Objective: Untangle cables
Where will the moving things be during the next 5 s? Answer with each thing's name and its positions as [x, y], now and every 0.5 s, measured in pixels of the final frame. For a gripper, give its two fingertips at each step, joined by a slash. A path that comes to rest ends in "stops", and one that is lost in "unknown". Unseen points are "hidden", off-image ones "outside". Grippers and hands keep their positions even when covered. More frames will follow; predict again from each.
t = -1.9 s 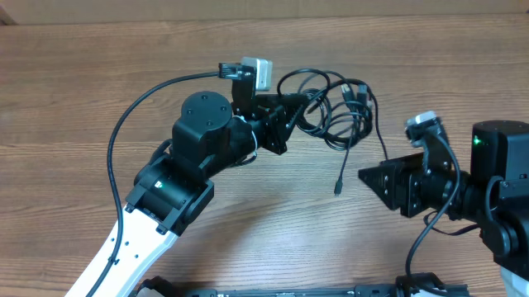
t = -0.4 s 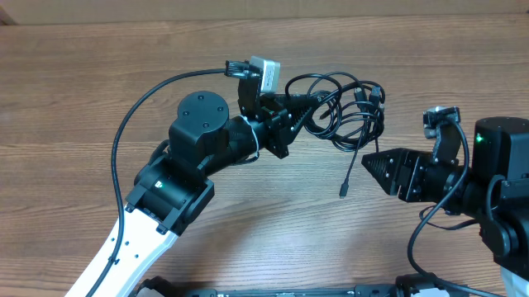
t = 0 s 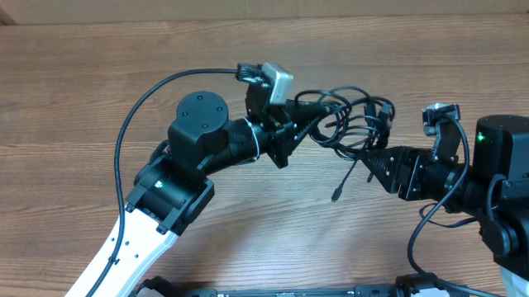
tangled black cables: [350, 125] [357, 136] [339, 157] [349, 183] [360, 189] [365, 180] [363, 169] [356, 159] [350, 150] [347, 151] [347, 160]
robot's left gripper: [322, 109]/[323, 110] [331, 120]/[331, 121] [324, 138]/[325, 139] [333, 163]/[333, 164] [349, 160]/[349, 171] [322, 109]/[336, 159] [318, 118]/[331, 157] [310, 120]/[320, 146] [313, 123]/[320, 146] [318, 121]/[319, 159] [331, 149]/[331, 150]
robot's right gripper: [366, 157]/[383, 157] [354, 168]/[369, 160] [360, 163]/[382, 154] [350, 180]/[379, 152] [355, 175]/[355, 175] [368, 161]/[368, 160] [357, 152]/[358, 152] [350, 138]/[351, 138] [350, 134]/[350, 134] [348, 137]/[348, 135] [346, 144]/[348, 137]

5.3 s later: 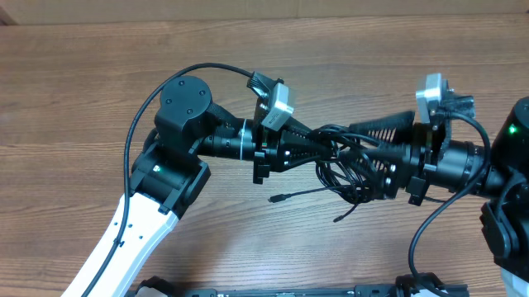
tangled black cables: [347, 165] [337, 121] [341, 86] [366, 77] [370, 70] [377, 71] [384, 75] [391, 78] [393, 75] [390, 68] [388, 61]
robot's left gripper: [331, 148]/[331, 149] [310, 115]/[310, 115] [313, 77]/[313, 77] [347, 79]/[348, 79] [347, 75]/[348, 76] [359, 78]/[360, 78] [363, 78]/[364, 78] [373, 80]/[374, 80] [375, 79]/[376, 79] [374, 75]/[374, 75] [365, 63]/[366, 63]
robot's right gripper: [343, 154]/[351, 128] [368, 113]/[403, 121] [361, 117]/[379, 133] [367, 116]/[378, 132] [373, 110]/[378, 119] [372, 109]/[377, 117] [376, 112]/[376, 112] [385, 129]/[385, 129] [386, 137]/[391, 142] [381, 135]/[403, 157] [373, 146]/[399, 172]

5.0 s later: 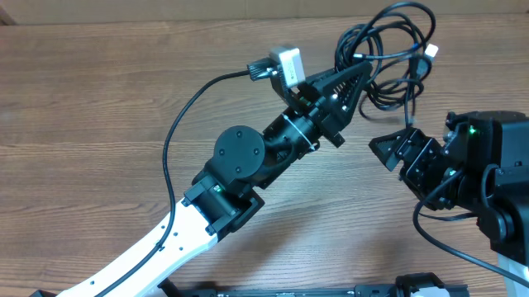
tangled black cables: [388, 61] [387, 61] [389, 62] [398, 67] [400, 71] [395, 76] [388, 76] [384, 73] [376, 54] [379, 66] [399, 87]
robot's left gripper: [365, 63]/[366, 63] [362, 62]/[363, 62] [368, 71]/[369, 72] [379, 79]/[380, 79] [382, 79]/[382, 80] [379, 73]/[380, 74] [368, 62]/[368, 62] [363, 55]/[364, 56] [351, 50]/[352, 50] [358, 58]/[358, 59] [376, 78]/[377, 78]
robot's right gripper: [373, 146]/[399, 172] [367, 137]/[391, 162] [378, 115]/[396, 140] [384, 112]/[404, 140] [379, 122]/[401, 151] [382, 138]/[407, 167] [382, 147]/[408, 176] [369, 154]/[390, 190] [365, 140]/[392, 169] [393, 143]/[428, 163] [399, 138]/[433, 162]

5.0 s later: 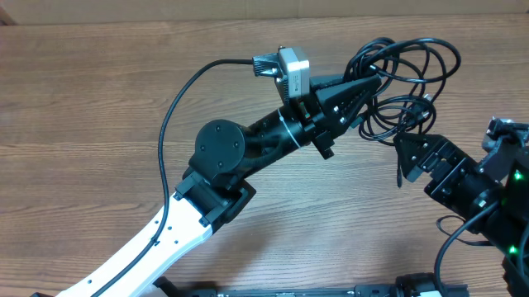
tangled black cables: [399, 87] [403, 87] [404, 77] [399, 69] [395, 68] [395, 67] [390, 61] [388, 58] [391, 57] [382, 50] [375, 44]
robot's left gripper: [376, 78]/[377, 78] [383, 84]/[383, 85] [380, 77]/[381, 78] [371, 65]/[371, 66] [373, 69]/[373, 69] [372, 65]/[373, 66] [363, 57]/[364, 57] [366, 60]/[367, 61] [370, 63]/[371, 63] [351, 42]/[352, 42] [346, 39]/[346, 40]
robot's right gripper: [399, 138]/[433, 162] [389, 131]/[423, 157] [383, 135]/[418, 163] [384, 136]/[418, 162] [381, 122]/[411, 143] [369, 130]/[402, 157] [376, 129]/[410, 154] [382, 114]/[412, 138] [369, 115]/[400, 143] [378, 141]/[414, 172] [389, 123]/[421, 149]

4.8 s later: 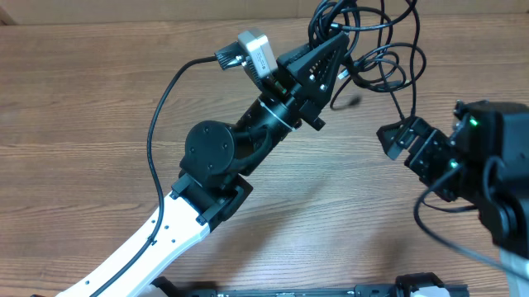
tangled black cables: [370, 41] [381, 49] [392, 57] [401, 63] [401, 67] [402, 72] [397, 72] [397, 68] stops
robot's left gripper: [343, 36]/[343, 37] [357, 50]/[358, 50] [379, 69]/[380, 70] [376, 68]/[377, 69] [380, 72]/[380, 72] [382, 76]/[382, 76] [376, 68]/[377, 69] [375, 66]/[375, 67] [374, 70]/[375, 70] [377, 75]/[377, 76] [379, 78]/[380, 78]
robot's right gripper: [382, 133]/[417, 162] [388, 110]/[416, 138] [381, 107]/[409, 137] [388, 111]/[415, 140] [399, 108]/[427, 139] [397, 115]/[426, 147] [376, 124]/[408, 145] [364, 132]/[394, 143] [376, 110]/[408, 126] [393, 99]/[426, 123] [400, 111]/[434, 137]

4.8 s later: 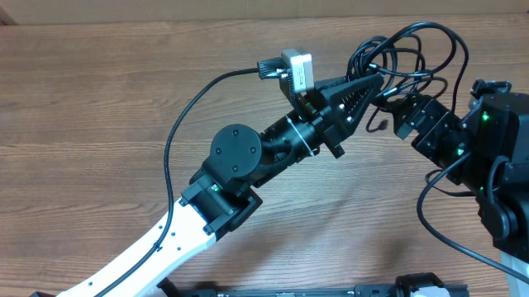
tangled black cables: [403, 68] [395, 68] [388, 68] [385, 68] [379, 70] [377, 69] stops
robot's left gripper: [379, 78]/[379, 78] [375, 72]/[375, 72] [368, 66]/[369, 66] [365, 66]/[365, 66] [361, 67]/[362, 68] [357, 69]/[358, 69] [352, 68]/[352, 68] [349, 68]/[349, 67] [354, 71]/[354, 71] [353, 70]/[353, 70] [358, 71]/[358, 71]
robot's right gripper: [399, 106]/[433, 132] [378, 123]/[414, 135] [355, 142]/[386, 137] [384, 134]/[420, 151] [383, 117]/[420, 129] [379, 118]/[421, 118] [377, 121]/[419, 117] [374, 122]/[416, 117] [391, 114]/[435, 117] [392, 119]/[435, 124] [386, 122]/[428, 127]

